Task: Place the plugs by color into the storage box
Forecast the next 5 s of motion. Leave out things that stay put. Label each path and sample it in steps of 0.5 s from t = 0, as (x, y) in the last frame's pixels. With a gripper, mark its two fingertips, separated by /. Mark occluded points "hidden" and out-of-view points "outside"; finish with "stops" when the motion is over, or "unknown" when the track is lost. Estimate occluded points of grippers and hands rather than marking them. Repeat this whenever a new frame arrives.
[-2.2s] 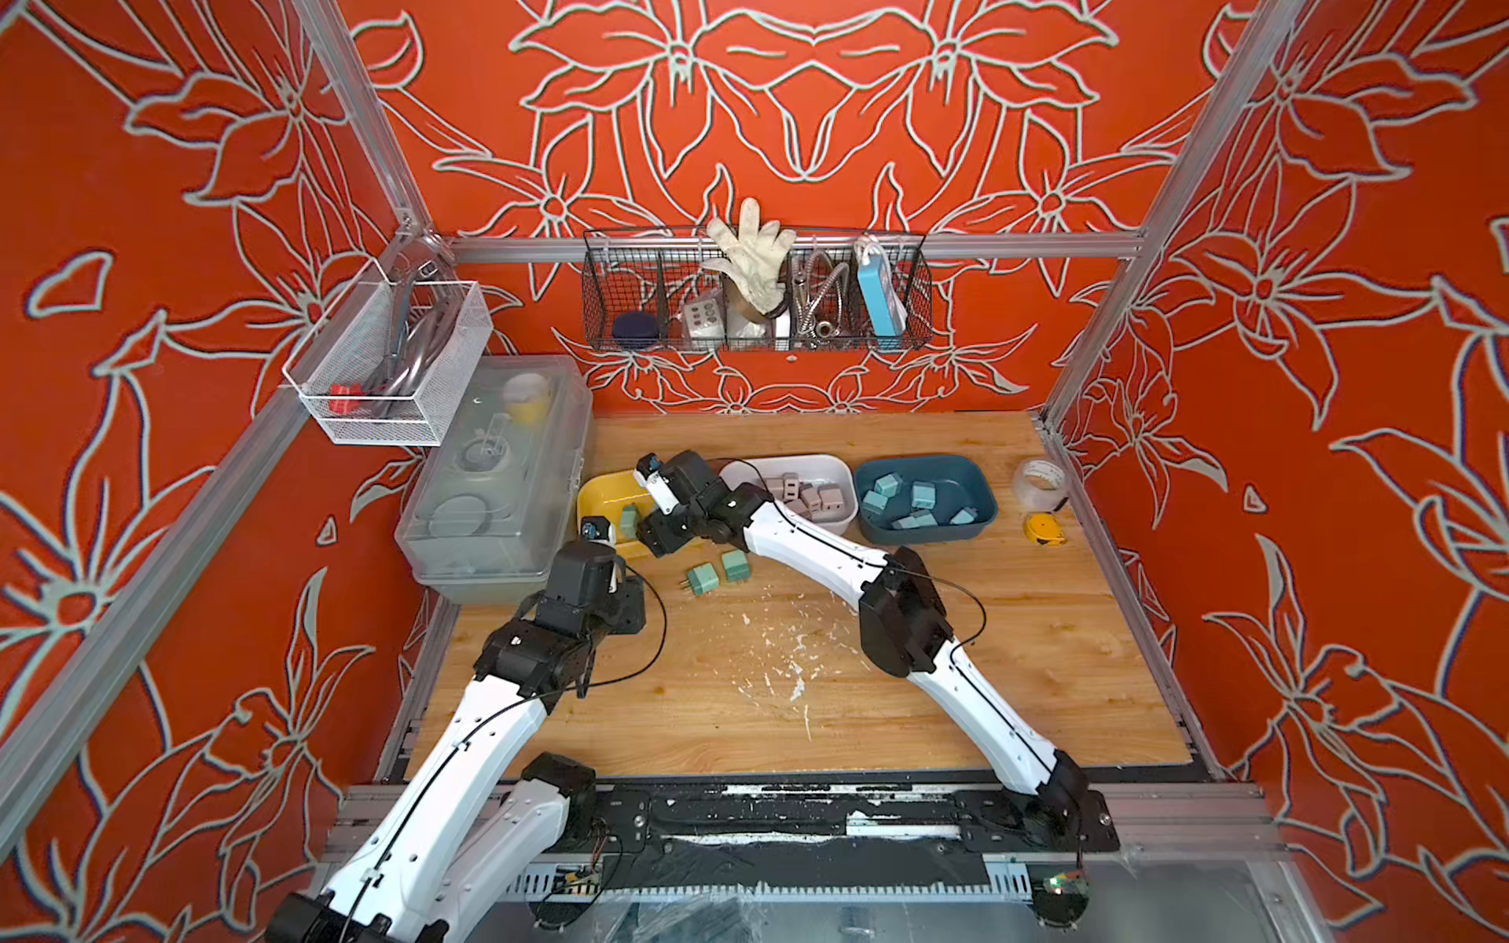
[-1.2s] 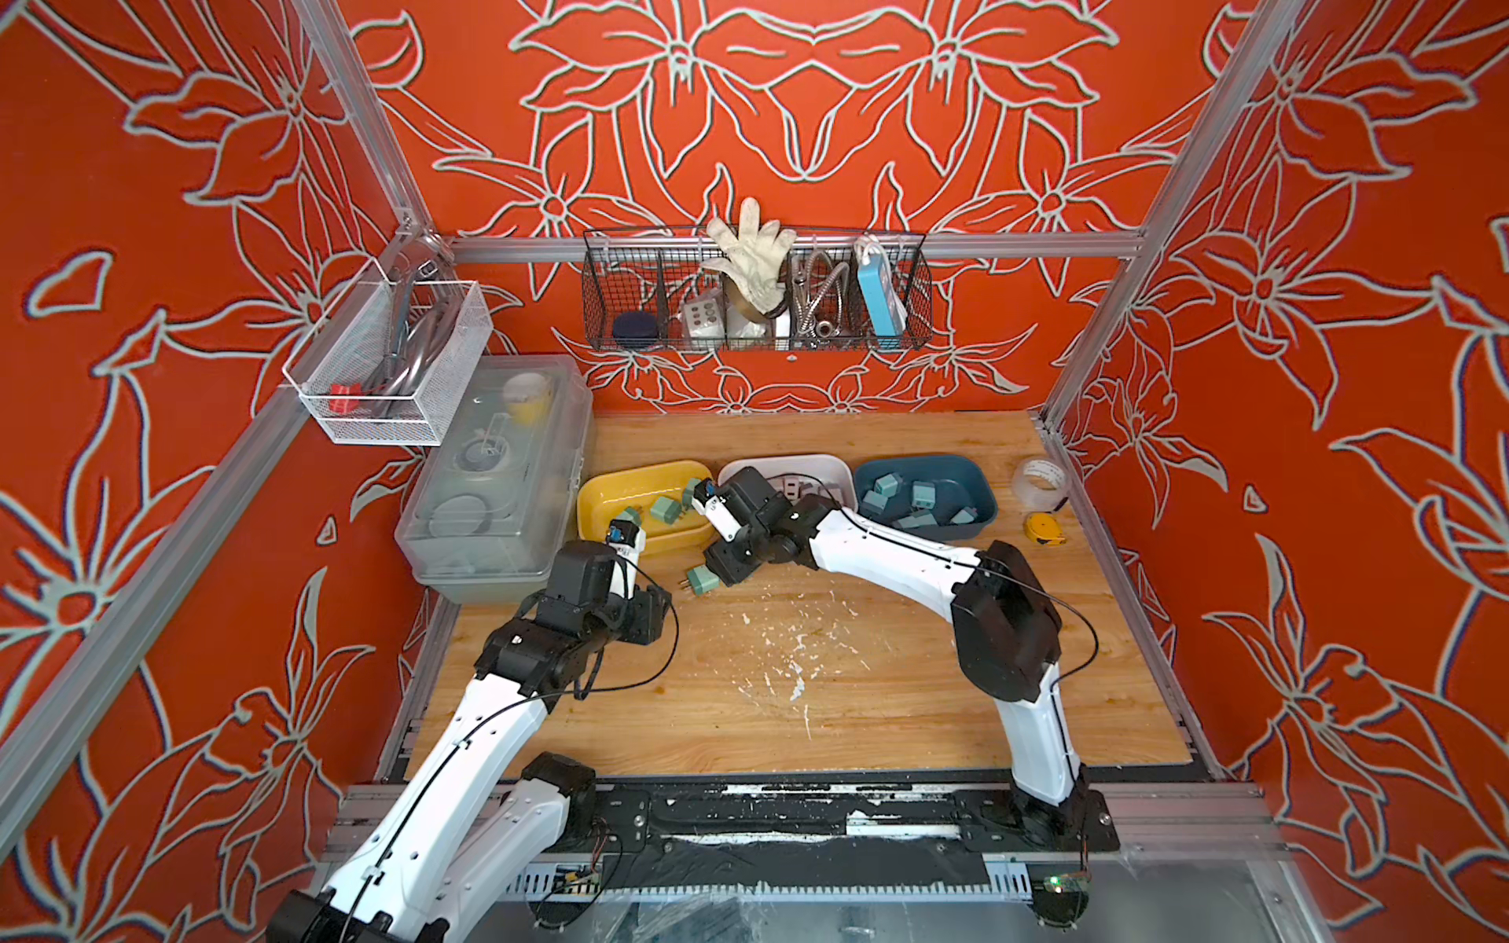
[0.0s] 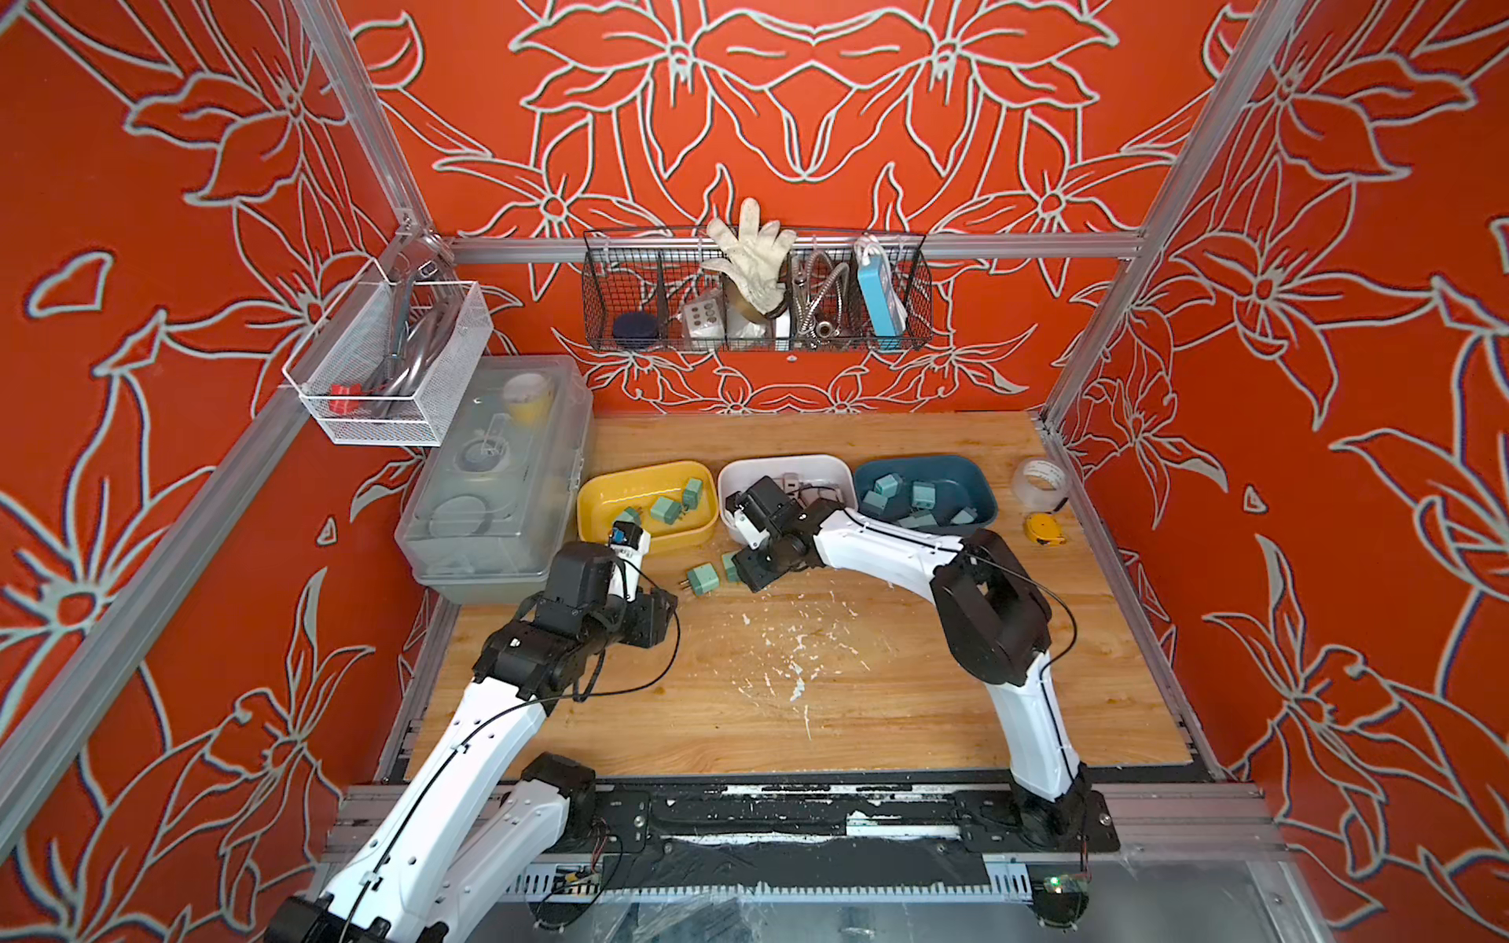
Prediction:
green plug: (736, 563) hidden hidden hidden hidden hidden hidden hidden (686, 521) (686, 521) hidden
robot's left gripper: (642, 596)/(676, 601) (646, 596)/(679, 602) (645, 594)/(678, 600) (646, 594)/(679, 599) (652, 604)/(687, 612) (642, 602)/(678, 612) (625, 597)/(663, 603) (622, 596)/(660, 601) (626, 598)/(663, 603) (651, 602)/(681, 604) (675, 580)/(706, 576)
robot's right gripper: (742, 575)/(768, 558) (726, 580)/(752, 564) (734, 583)/(754, 571) (730, 572)/(750, 560) (707, 535)/(727, 522) (678, 517)/(698, 505) (670, 512)/(692, 502) (668, 522)/(694, 511) (693, 523)/(720, 510) (726, 537)/(753, 523) (780, 544)/(809, 531)

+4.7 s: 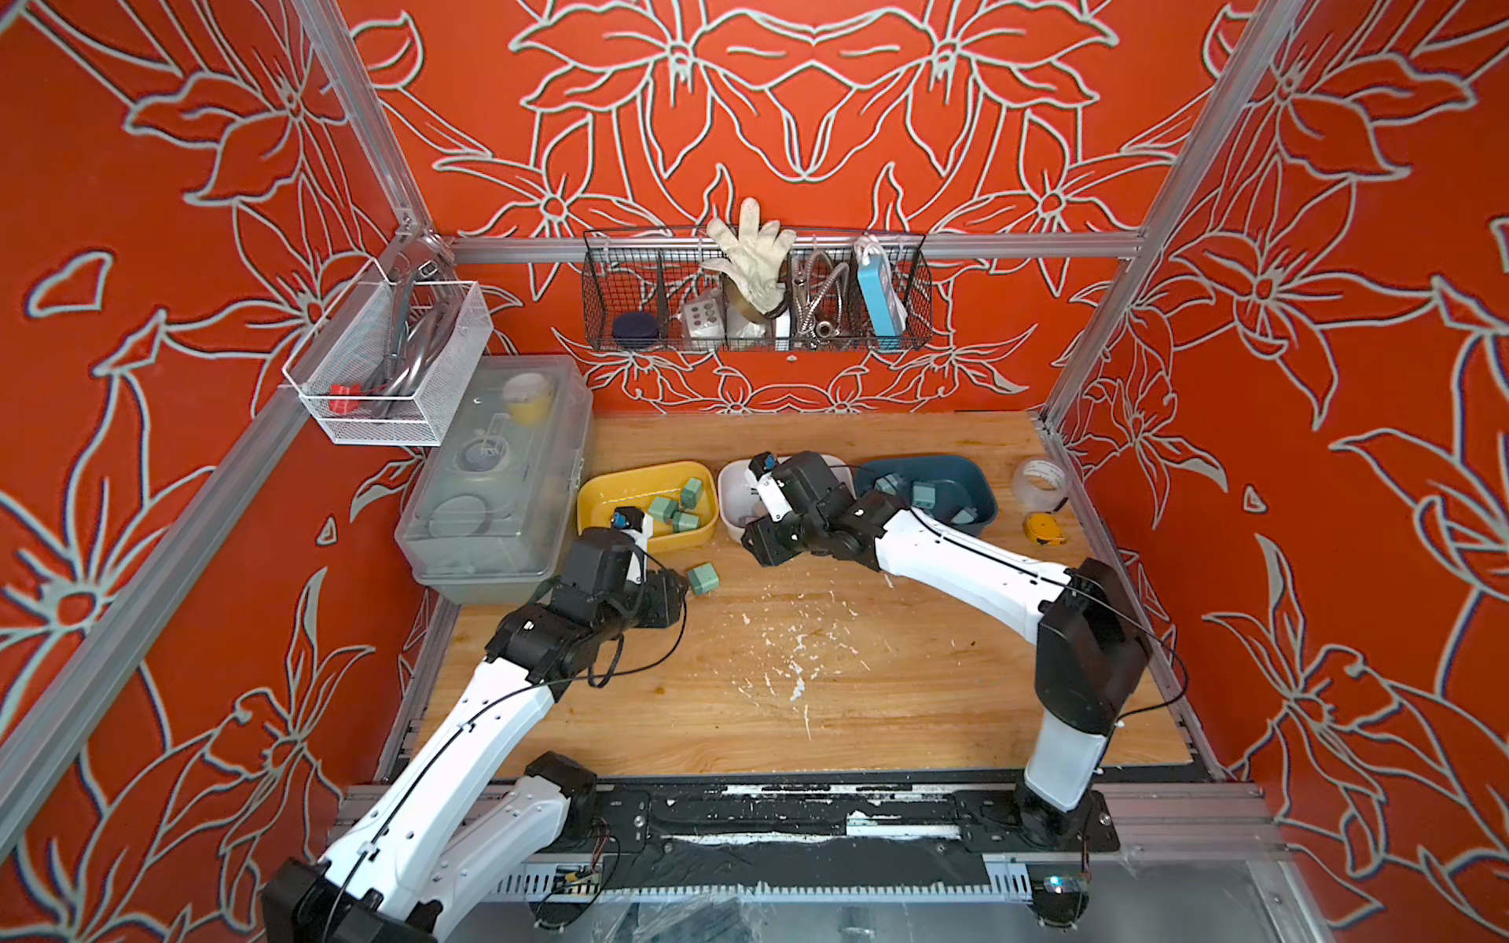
green plug: (700, 578) hidden hidden hidden hidden hidden hidden (644, 523) hidden (644, 528) (644, 528)
robot's left gripper: (657, 585)/(687, 584) (685, 579)/(720, 575) (695, 573)/(727, 571) (690, 570)/(726, 569) (693, 577)/(719, 577) (696, 576)/(718, 575) (677, 517)/(698, 514) (632, 483)/(669, 472) (612, 520)/(650, 508) (591, 542)/(634, 540) (600, 557)/(642, 558)
robot's right gripper: (744, 541)/(772, 527) (794, 547)/(824, 534) (794, 548)/(824, 534) (795, 554)/(824, 540) (796, 555)/(825, 540) (795, 556)/(824, 542) (789, 551)/(818, 537) (791, 550)/(821, 537) (832, 540)/(864, 525) (961, 581)/(1002, 573) (949, 550)/(987, 541)

